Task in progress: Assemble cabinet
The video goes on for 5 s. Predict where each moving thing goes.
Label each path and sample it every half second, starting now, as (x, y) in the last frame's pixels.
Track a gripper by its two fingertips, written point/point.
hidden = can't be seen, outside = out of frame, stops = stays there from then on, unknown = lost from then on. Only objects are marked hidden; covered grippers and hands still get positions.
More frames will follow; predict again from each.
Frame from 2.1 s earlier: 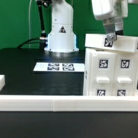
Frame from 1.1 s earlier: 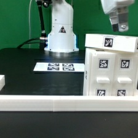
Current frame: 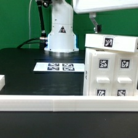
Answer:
gripper: (102, 32)/(137, 29) (100, 32)/(131, 30) (107, 35)/(123, 33) (105, 40)/(118, 38) (106, 40)/(117, 38) (103, 40)/(121, 38) (101, 40)/(125, 39) (104, 40)/(127, 39) (108, 40)/(124, 40) (116, 40)/(120, 40) (123, 39)/(119, 40)

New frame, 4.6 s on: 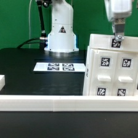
white cabinet top: (116, 42) (113, 43) stops
white cabinet body with doors: (112, 75) (110, 75) stops
gripper: (118, 40)/(119, 40) (123, 39)/(119, 40) (124, 37)/(121, 38) (126, 28)/(125, 25) (117, 29)/(137, 25) (112, 29)/outside (106, 29)/outside (104, 30)/(133, 27) (108, 30)/(121, 29) (115, 34)/(112, 32) (110, 44)/(108, 41)

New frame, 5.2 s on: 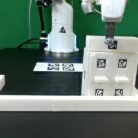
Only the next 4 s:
white cabinet top: (112, 44) (111, 44) (111, 45) (110, 44) (108, 44) (111, 44) (114, 44) (111, 44) (111, 44)
gripper: (109, 43)/(108, 41) (107, 43)/(110, 41) (102, 43)/(115, 42) (98, 41)/(122, 42) (98, 41)/(122, 42) (104, 41)/(122, 42) (113, 41)/(119, 42) (116, 41)/(116, 42) (116, 41)/(117, 44)

